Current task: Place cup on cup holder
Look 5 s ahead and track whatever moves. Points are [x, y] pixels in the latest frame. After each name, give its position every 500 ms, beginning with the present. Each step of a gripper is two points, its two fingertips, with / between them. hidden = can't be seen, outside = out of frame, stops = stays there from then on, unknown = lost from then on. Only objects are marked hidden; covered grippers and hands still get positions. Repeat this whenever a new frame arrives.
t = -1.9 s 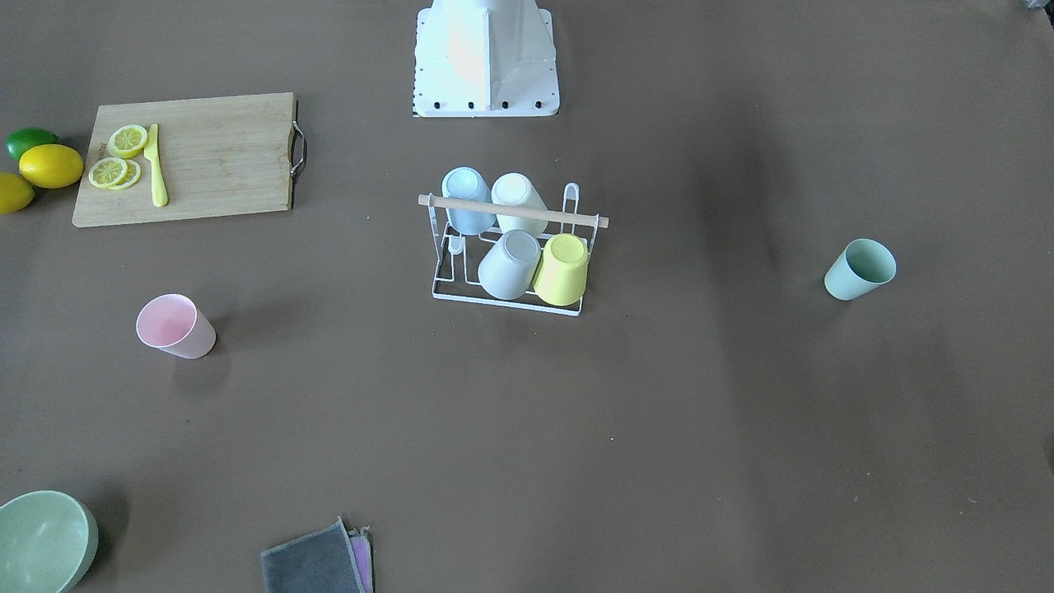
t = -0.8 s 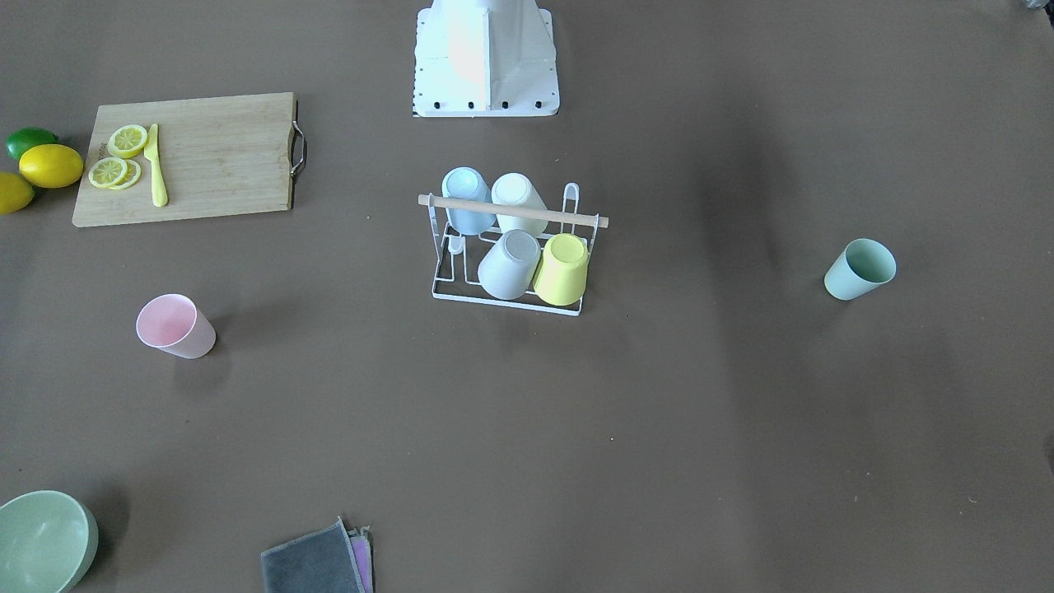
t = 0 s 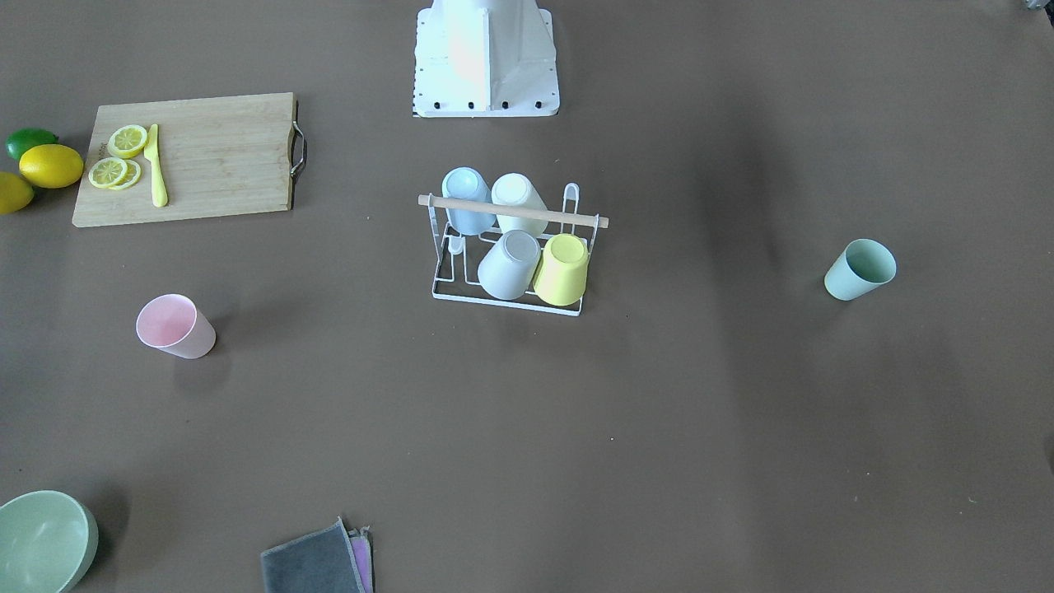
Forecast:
robot's left gripper: outside outside outside outside/[1044, 263] outside/[1010, 310] [1013, 337]/[945, 330] [959, 330]/[896, 324] [923, 321]/[864, 316] [904, 313]/[848, 310] [897, 306]/[843, 302] [886, 297]/[833, 291]
robot's right gripper: outside outside [68, 304]/outside [148, 305]/[71, 349] [222, 301]/[176, 359] [227, 305]/[206, 368] [231, 302]/[220, 364] [233, 294]/[221, 352] [229, 288]/[220, 344] [225, 290]/[219, 346] [215, 295]/[209, 350]

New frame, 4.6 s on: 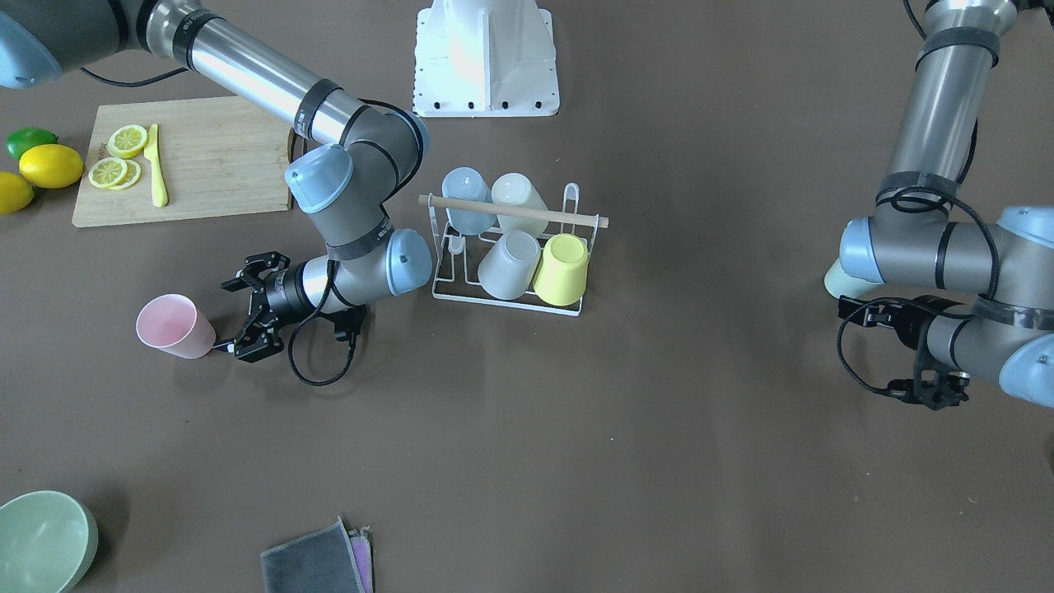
pink cup: [176, 326] [176, 326] [176, 326] [175, 326] [174, 326] [172, 326] [151, 325] [106, 322] [60, 319] [56, 323] [72, 330]
mint green cup: [860, 269] hidden hidden hidden hidden hidden hidden hidden [904, 201] [902, 234] [900, 282]
robot's left gripper: [896, 304]/[842, 300] [884, 296]/[832, 289] [875, 291]/[824, 285] [869, 285]/[818, 277] [873, 279]/[822, 269] [871, 278]/[824, 269] [867, 275]/[830, 268] [888, 254]/[850, 244] [909, 223]/[867, 206] [933, 237]/[888, 218] [937, 298]/[885, 280]
robot's right gripper: [224, 291]/[218, 347] [213, 295]/[207, 351] [198, 299]/[191, 355] [188, 300]/[180, 356] [178, 303]/[169, 359] [169, 306]/[161, 362] [160, 313]/[153, 359] [127, 317]/[119, 361] [58, 304]/[35, 349] [52, 296]/[13, 341] [66, 310]/[28, 355]

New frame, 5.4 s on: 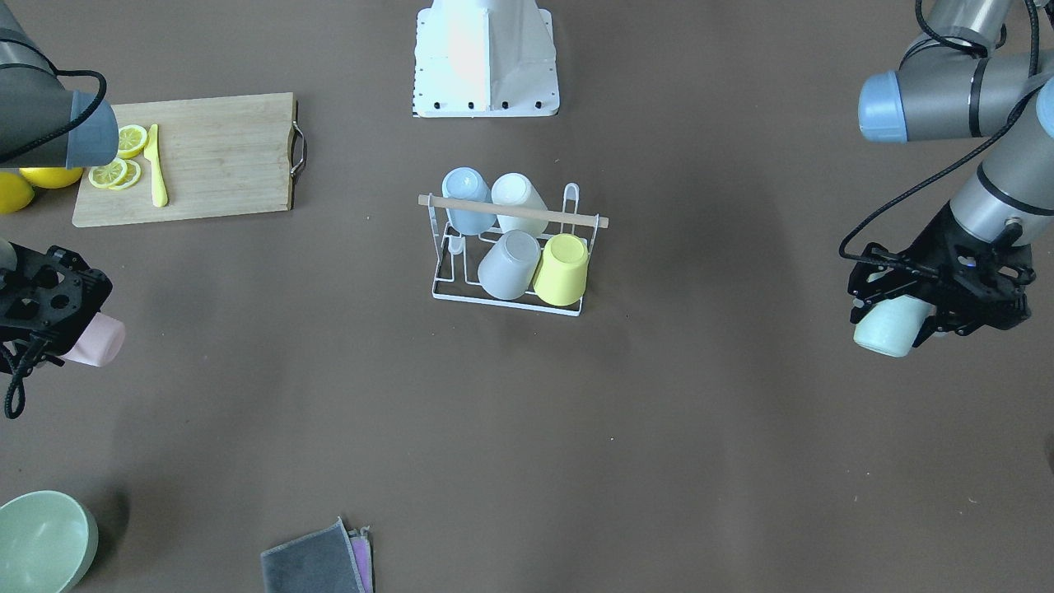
pink cup: [84, 336] [100, 334] [116, 331] [139, 327] [188, 315] [236, 303] [275, 279] [314, 255] [351, 242] [385, 238] [422, 221]
mint green cup: [898, 321] [800, 267] [703, 212] [626, 164] [618, 140] [611, 115] [598, 129] [584, 142] [576, 150] [572, 154] [570, 160]
robot's left gripper: [907, 342]/[853, 321] [819, 344]/[767, 316] [702, 264]/[652, 231] [633, 187]/[584, 153] [641, 138]/[595, 110] [627, 142]/[581, 117] [613, 146]/[567, 121] [600, 163]/[553, 141] [594, 175]/[548, 154] [590, 177]/[543, 157] [587, 183]/[541, 163]
robot's right gripper: [91, 315]/[59, 361] [122, 320]/[98, 366] [134, 320]/[111, 366] [147, 317]/[122, 361] [197, 304]/[179, 347] [248, 297]/[234, 340] [274, 288]/[258, 329] [333, 256]/[311, 298] [394, 234]/[369, 281] [425, 229]/[399, 278] [451, 207]/[429, 256]

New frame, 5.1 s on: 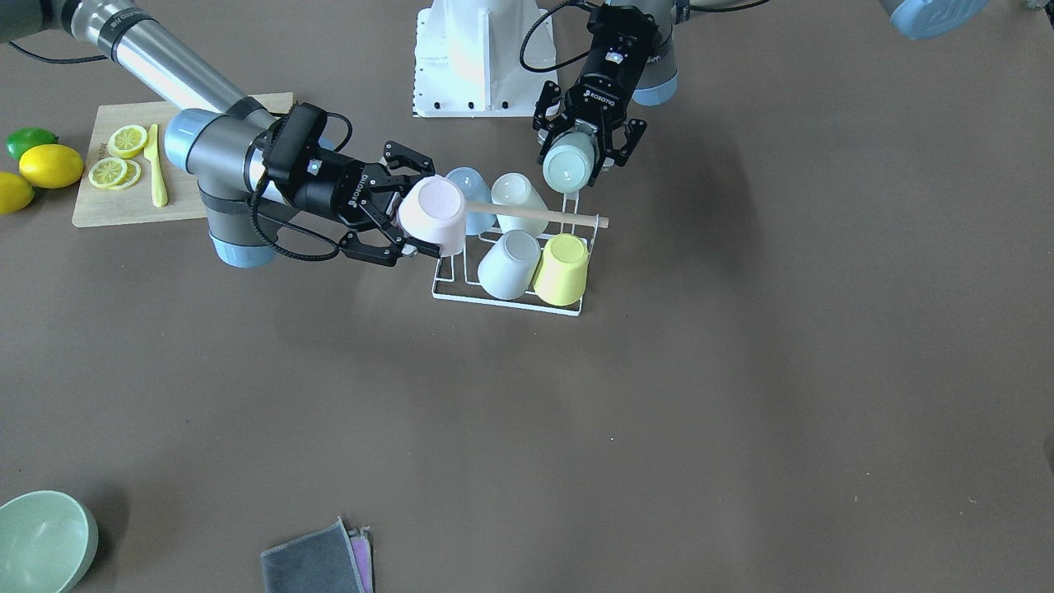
pink cup: [432, 216] [457, 210] [458, 217] [459, 224] [459, 226] [459, 229] [457, 242] [455, 254] stops
mint green cup: [570, 161] [571, 165] [574, 170] [576, 174] [575, 179] [573, 185] [572, 193] [572, 202] stops
robot's left gripper: [587, 183]/[541, 164] [590, 186]/[543, 167] [596, 191]/[548, 173] [595, 196]/[548, 178] [592, 201]/[546, 183] [592, 205]/[546, 189] [599, 206]/[542, 185] [602, 204]/[541, 182] [625, 211]/[556, 185] [696, 267]/[612, 238] [902, 414]/[802, 394]
robot's right gripper: [465, 202]/[445, 251] [487, 197]/[470, 241] [484, 207]/[467, 249] [486, 215]/[469, 256] [486, 219]/[469, 261] [486, 220]/[469, 261] [483, 213]/[460, 267] [483, 211]/[459, 267] [476, 228]/[448, 285] [460, 278]/[431, 339] [387, 342]/[345, 403]

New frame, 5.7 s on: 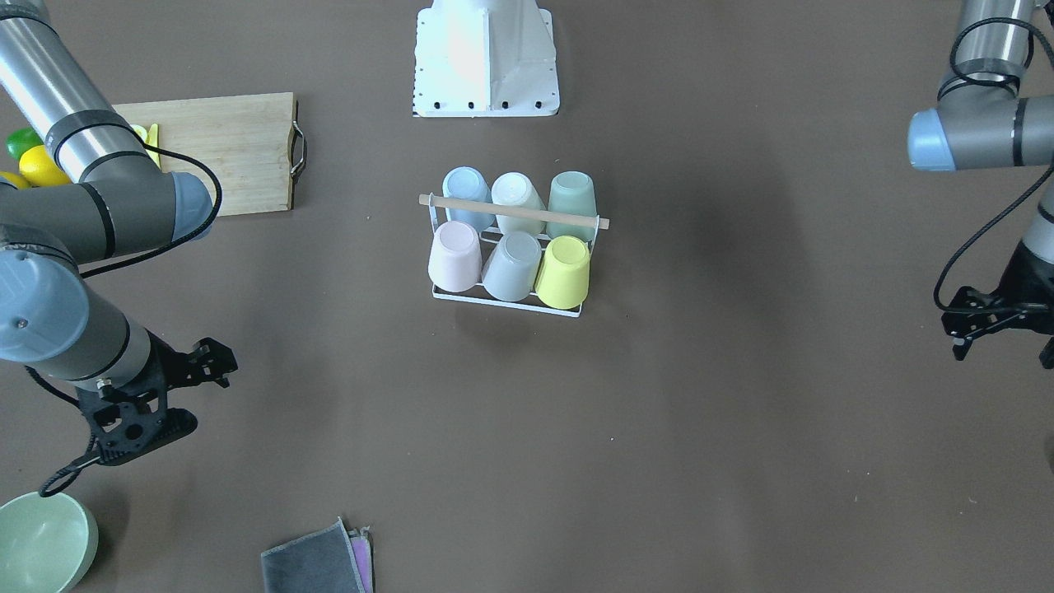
robot's left gripper: [1039, 367]/[959, 358] outside/[1042, 298] outside outside outside outside outside stops
robot's right gripper: [223, 383]/[153, 415] [61, 382]/outside outside outside outside stops

